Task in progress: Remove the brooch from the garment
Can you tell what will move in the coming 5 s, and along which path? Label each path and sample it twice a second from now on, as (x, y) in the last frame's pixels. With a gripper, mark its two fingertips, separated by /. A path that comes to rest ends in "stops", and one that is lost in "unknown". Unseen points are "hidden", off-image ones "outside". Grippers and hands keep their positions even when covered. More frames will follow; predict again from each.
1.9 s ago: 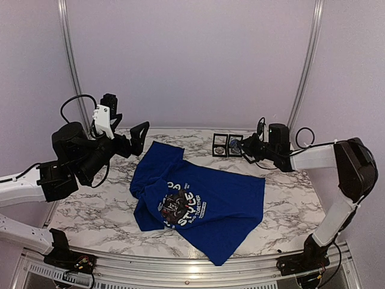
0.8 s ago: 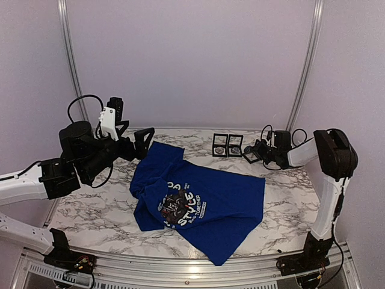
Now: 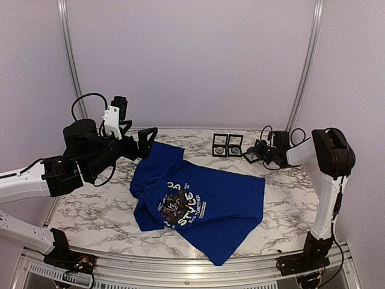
left gripper: (157, 128)/(132, 122) (158, 129)/(132, 122) (158, 129)/(132, 122) (158, 129)/(132, 122) (159, 129)/(133, 122) (157, 129)/(132, 122) (156, 129)/(132, 123) (145, 130)/(130, 129) (141, 136)/(128, 134) (143, 144)/(133, 137) (148, 145)/(138, 138)
right gripper: (253, 149)/(253, 152) (253, 151)/(253, 153) (253, 151)/(254, 154) (254, 151)/(255, 155) (254, 150)/(255, 155) (254, 150)/(256, 155) (249, 147)/(251, 152) (232, 145)/(236, 150) (212, 171)/(219, 178) (199, 206)/(209, 215) (199, 225)/(208, 235)

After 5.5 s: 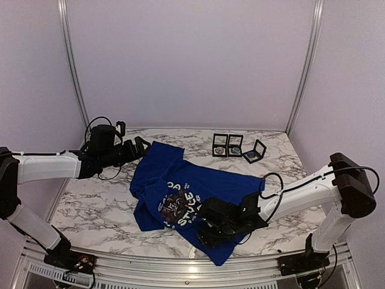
left gripper: (150, 145)/(140, 137) (157, 147)/(149, 139) (163, 149)/(157, 140) (169, 145)/(163, 135) (174, 135)/(167, 126) (166, 129)/(157, 120) (148, 130)/(137, 121) (130, 166)/(116, 156) (129, 186)/(117, 175) (132, 193)/(121, 181) (136, 199)/(127, 190)
right gripper: (198, 237)/(208, 247) (211, 236)/(220, 247) (224, 236)/(233, 247) (231, 236)/(241, 247) (228, 236)/(238, 244) (207, 223)/(217, 230) (175, 201)/(185, 209) (156, 185)/(165, 193) (167, 186)/(175, 192) (155, 181)/(165, 188) (154, 181)/(164, 188)

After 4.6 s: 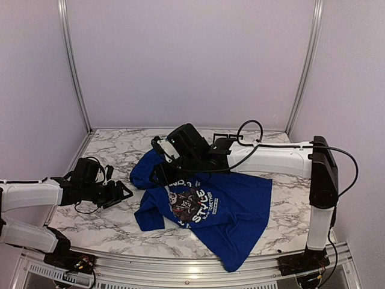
blue panda-print T-shirt: (203, 200) (203, 200) (203, 200) (203, 200) (201, 201) (199, 202) (199, 202) (199, 202) (197, 202) (195, 204) (195, 207)
left gripper: (133, 194)/(122, 182) (137, 201)/(129, 193) (140, 209)/(136, 204) (141, 211)/(139, 209) (128, 209)/(125, 206) (123, 213)/(116, 208) (126, 204)/(120, 198) (130, 209)/(125, 204) (127, 199)/(124, 196) (122, 204)/(119, 201) (125, 210)/(119, 206)
right gripper: (149, 179)/(160, 186) (156, 182)/(165, 189) (162, 185)/(171, 191) (167, 188)/(175, 194) (165, 191)/(173, 197) (165, 197)/(173, 204) (165, 202)/(174, 208) (153, 198)/(163, 204) (150, 197)/(159, 203) (152, 204)/(161, 210) (154, 213)/(164, 219)

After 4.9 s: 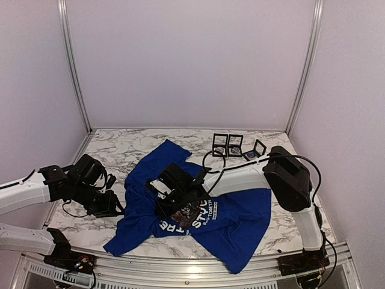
blue panda-print T-shirt: (195, 207) (195, 207) (195, 207) (190, 198) (185, 190) (183, 189) (180, 188) (180, 188) (180, 188) (179, 188) (180, 191)
left gripper: (125, 213)/(119, 209) (125, 189)/(121, 185) (130, 180)/(129, 176) (132, 166)/(132, 163) (132, 157)/(132, 154) (122, 169)/(120, 165) (111, 182)/(109, 176) (109, 183)/(107, 178) (110, 180)/(109, 176) (112, 174)/(111, 171) (107, 166)/(106, 164)
right gripper: (155, 213)/(164, 219) (152, 213)/(161, 218) (155, 199)/(166, 205) (171, 192)/(181, 199) (184, 190)/(193, 198) (184, 209)/(195, 216) (185, 227)/(197, 234) (185, 240)/(198, 249) (187, 249)/(199, 259) (191, 253)/(200, 262) (205, 256)/(220, 268)

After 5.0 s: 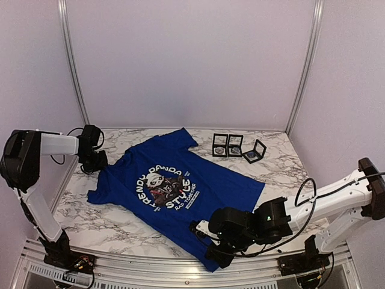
left gripper: (107, 166)/(106, 164) (106, 162)/(104, 158) (99, 177)/(97, 171) (97, 188)/(95, 183) (97, 187)/(96, 183) (101, 177)/(100, 174) (108, 163)/(106, 159) (109, 170)/(106, 165) (116, 193)/(114, 189) (109, 201)/(108, 198) (103, 209)/(102, 206)
right gripper: (206, 256)/(222, 268) (201, 262)/(218, 270) (193, 246)/(209, 253) (188, 233)/(204, 241) (189, 231)/(205, 239) (192, 228)/(207, 237) stops

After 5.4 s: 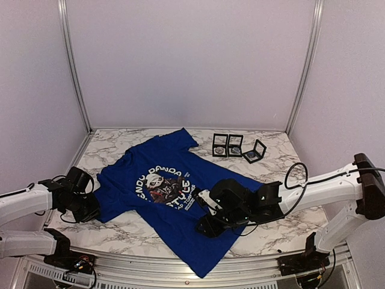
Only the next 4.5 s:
left gripper: (99, 214)/(97, 212) (101, 201)/(100, 198) (95, 208)/(94, 205) (88, 219)/(88, 215) (83, 219)/(84, 215) (80, 214)/(81, 210) (82, 208)/(85, 204) (82, 208)/(85, 204) (82, 208)/(85, 204) (84, 213)/(86, 209)
right gripper: (195, 229)/(210, 237) (192, 248)/(208, 256) (191, 258)/(208, 267) (192, 266)/(209, 276) (194, 272)/(210, 283) (191, 273)/(206, 284) (179, 271)/(191, 280) (182, 271)/(193, 278) (183, 272)/(195, 280) (182, 273)/(198, 283)

